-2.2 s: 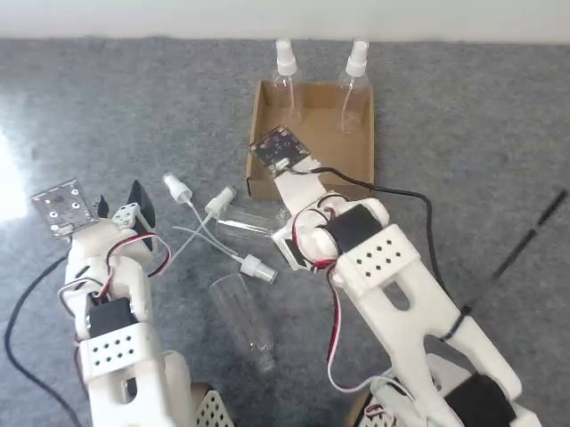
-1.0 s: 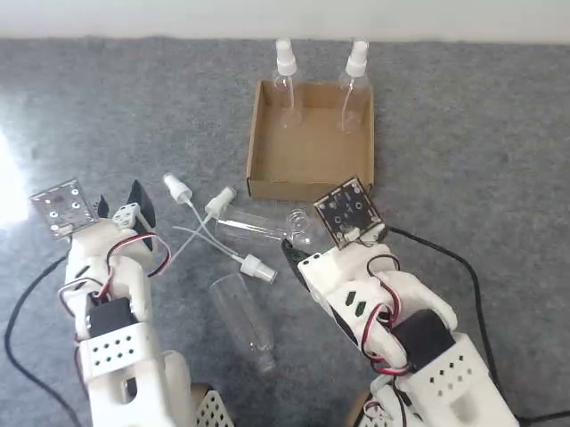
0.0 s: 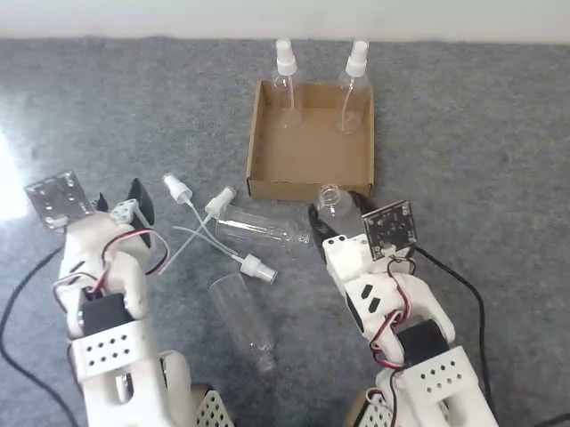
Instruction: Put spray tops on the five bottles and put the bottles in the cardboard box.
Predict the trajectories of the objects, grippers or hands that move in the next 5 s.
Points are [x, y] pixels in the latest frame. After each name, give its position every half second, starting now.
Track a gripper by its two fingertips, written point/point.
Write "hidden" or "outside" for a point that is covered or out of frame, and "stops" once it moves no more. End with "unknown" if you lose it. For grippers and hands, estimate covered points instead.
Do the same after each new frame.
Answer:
clear plastic bottle: [338, 217] [350, 211] stops
white spray top with tube: [190, 203] [190, 203] [190, 203] [190, 203] [190, 203] [189, 204] [178, 212] [172, 217] [148, 214] [118, 214] [102, 222]
left gripper: [100, 192]/[136, 178] [101, 187]/[140, 177] [118, 189]/[159, 181] [137, 192]/[175, 179] [149, 191]/[183, 176] [157, 192]/[189, 178] [160, 192]/[178, 184] [159, 194]/[175, 189] [137, 188]/[155, 183] [118, 190]/[135, 191] [110, 199]/[129, 209]
right gripper: [312, 205]/[350, 191] [324, 196]/[363, 185] stops

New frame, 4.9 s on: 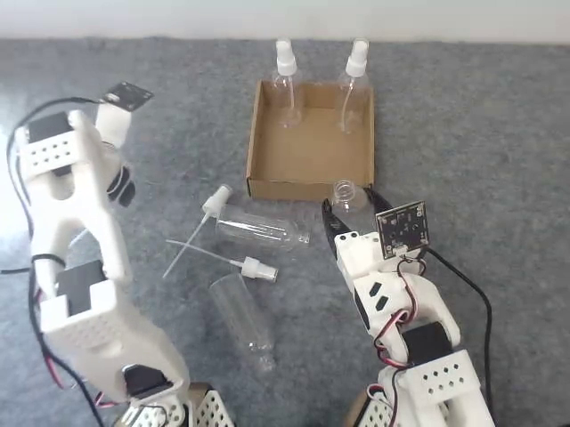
white spray top with tube: [100, 219] [110, 233] [118, 244] [117, 246] [119, 253] [111, 250] [109, 246] [107, 242] [106, 240] [109, 246] [118, 253]
left gripper: [110, 197]/[126, 206] [109, 204]/[140, 217] [109, 211]/[151, 228] [109, 219]/[147, 238] [118, 235]/[156, 254] [121, 236]/[136, 246] [117, 230]/[132, 239] [113, 224]/[128, 232] [111, 221]/[126, 229] [118, 230]/[133, 242] [111, 228]/[131, 237]

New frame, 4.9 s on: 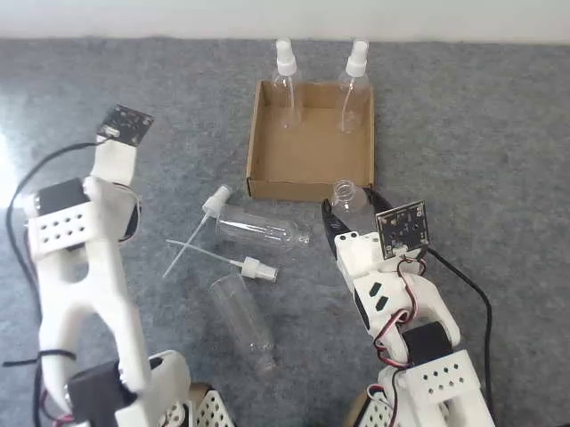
white spray top with tube: [105, 243] [154, 281] [175, 296] [175, 296] [175, 296] [175, 296] [173, 299] [166, 300] [161, 297] [148, 280] [150, 249]
white spray top with tube: [242, 263] [246, 254] [248, 250] stops
left gripper: [110, 226]/[126, 235] [114, 232]/[142, 242] [130, 248]/[165, 265] [161, 273]/[189, 293] [169, 282]/[194, 305] [173, 282]/[192, 302] [179, 286]/[192, 307] [178, 284]/[190, 299] [176, 279]/[188, 292] [162, 260]/[176, 273] [154, 227]/[171, 233]

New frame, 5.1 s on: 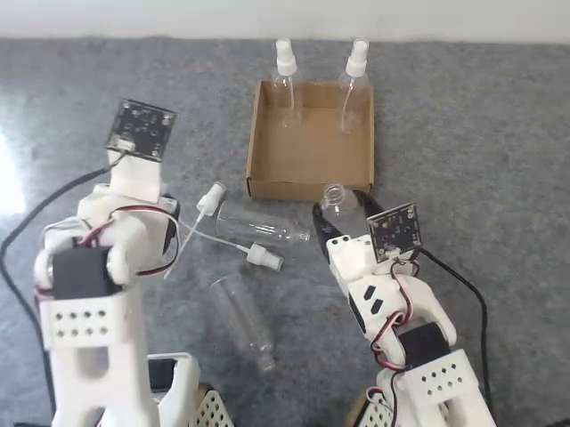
clear plastic bottle: [344, 216] [334, 222] [318, 233] [303, 246] [296, 253] [294, 254] [294, 254] [294, 254] [297, 252] [302, 248] [310, 244]
white spray top with tube: [151, 240] [158, 197] [175, 163] [192, 143] [209, 142] [226, 150] [237, 166] [266, 183] [271, 191] [277, 198] [287, 202]
left gripper: [152, 218]/[170, 222] [145, 167]/[168, 167] [160, 134]/[185, 133] [174, 114]/[200, 111] [190, 113]/[216, 110] [207, 120]/[234, 119] [219, 137]/[245, 138] [253, 157]/[277, 161] [259, 167]/[281, 171] [263, 175]/[285, 180] [274, 177]/[295, 183]
right gripper: [315, 204]/[354, 190] [303, 210]/[341, 194] [288, 225]/[323, 206] [270, 239]/[304, 217] [261, 247]/[294, 223] [258, 249]/[291, 224] [258, 249]/[291, 224] [259, 249]/[292, 224] [262, 247]/[295, 222] [267, 243]/[301, 219] [274, 237]/[309, 214]

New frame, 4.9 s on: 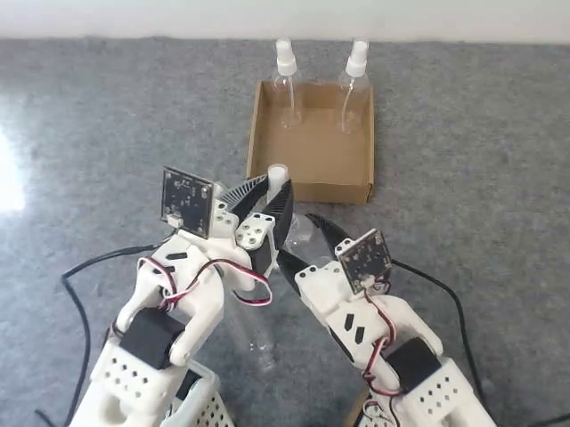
clear plastic bottle: [308, 245] [317, 242] [319, 241] [325, 237] stops
white spray top with tube: [282, 198] [300, 213] [301, 214] [308, 207] [305, 207] [303, 207] stops
left gripper: [269, 174]/[290, 180] [289, 188]/[313, 197] [285, 192]/[322, 207] [270, 194]/[312, 209] [240, 186]/[291, 197] [210, 177]/[269, 185] [194, 172]/[259, 179] [225, 176]/[287, 189] [222, 173]/[285, 186] [220, 172]/[283, 185] [232, 176]/[294, 194]
right gripper: [272, 238]/[306, 214] [282, 233]/[315, 211] [284, 231]/[318, 209] [289, 223]/[325, 204] stops

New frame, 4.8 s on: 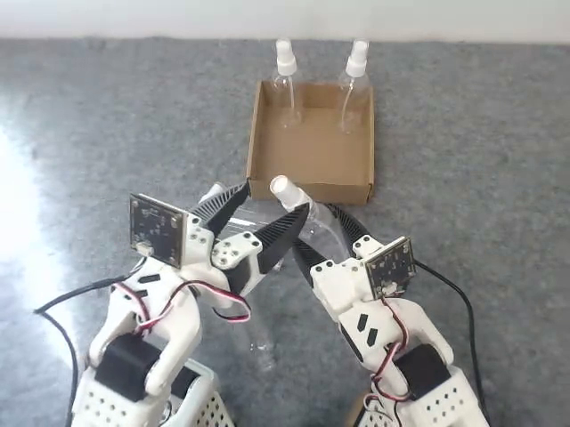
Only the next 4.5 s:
left gripper: [248, 181]/[309, 203] [208, 169]/[273, 180] [225, 174]/[288, 190] [233, 176]/[294, 193] [213, 165]/[277, 175] [234, 173]/[297, 190] [204, 171]/[269, 179] [173, 168]/[236, 165] [205, 181]/[260, 187] [232, 189]/[284, 208]
right gripper: [289, 222]/[325, 204] [289, 222]/[325, 204] [289, 222]/[325, 204] [289, 222]/[325, 204] [289, 222]/[325, 204] [289, 222]/[325, 204] [289, 222]/[325, 204] [284, 225]/[320, 205] [277, 229]/[313, 206] [279, 229]/[314, 206]

